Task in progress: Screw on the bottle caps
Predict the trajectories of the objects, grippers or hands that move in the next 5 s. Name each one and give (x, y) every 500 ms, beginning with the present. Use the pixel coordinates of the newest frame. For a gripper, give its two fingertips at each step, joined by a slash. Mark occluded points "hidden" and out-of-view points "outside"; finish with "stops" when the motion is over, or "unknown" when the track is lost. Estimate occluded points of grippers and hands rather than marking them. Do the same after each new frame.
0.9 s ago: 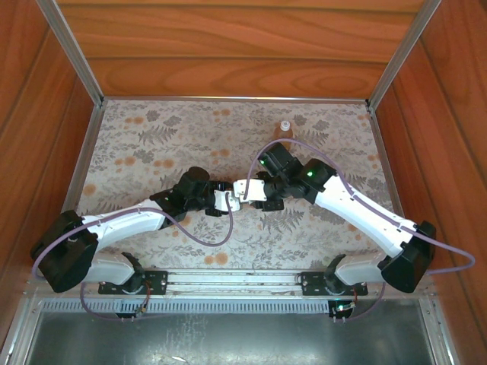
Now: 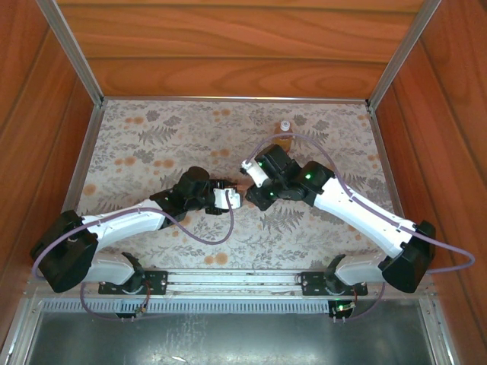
wide orange bottle with white cap: (238, 195) (238, 195) (237, 196) (236, 196) (235, 196) (235, 195) (236, 195) (237, 195) (239, 195) (241, 192) (242, 176)
robot's left gripper: (236, 185)/(237, 200) (236, 185)/(237, 200) (235, 187)/(236, 203) (235, 187)/(235, 203) (234, 187)/(235, 203) (231, 184)/(232, 200) (231, 185)/(232, 200) (233, 181)/(237, 197) (234, 181)/(239, 197) (228, 171)/(238, 199) (213, 173)/(227, 200)
robot's right gripper: (248, 197)/(254, 192) (245, 194)/(260, 186) (256, 206)/(256, 186) (251, 207)/(249, 192) (249, 203)/(248, 194) (244, 197)/(249, 190) (241, 189)/(248, 186) (240, 184)/(257, 168) (239, 180)/(246, 173) (243, 175)/(249, 170) (237, 157)/(243, 152)

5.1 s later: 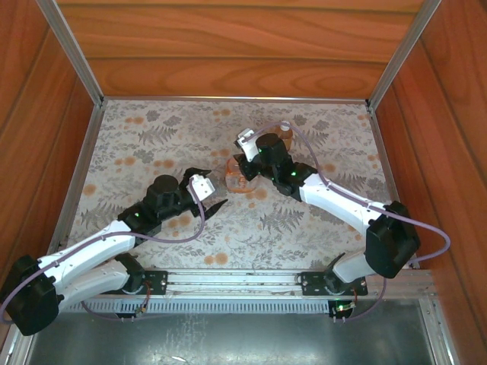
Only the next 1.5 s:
robot's left gripper: (211, 172)/(226, 199) (190, 161)/(212, 182) (133, 159)/(162, 165) (122, 167)/(150, 167)
robot's right gripper: (236, 156)/(242, 151) (231, 151)/(249, 137) (282, 163)/(309, 153) (307, 175)/(334, 173)

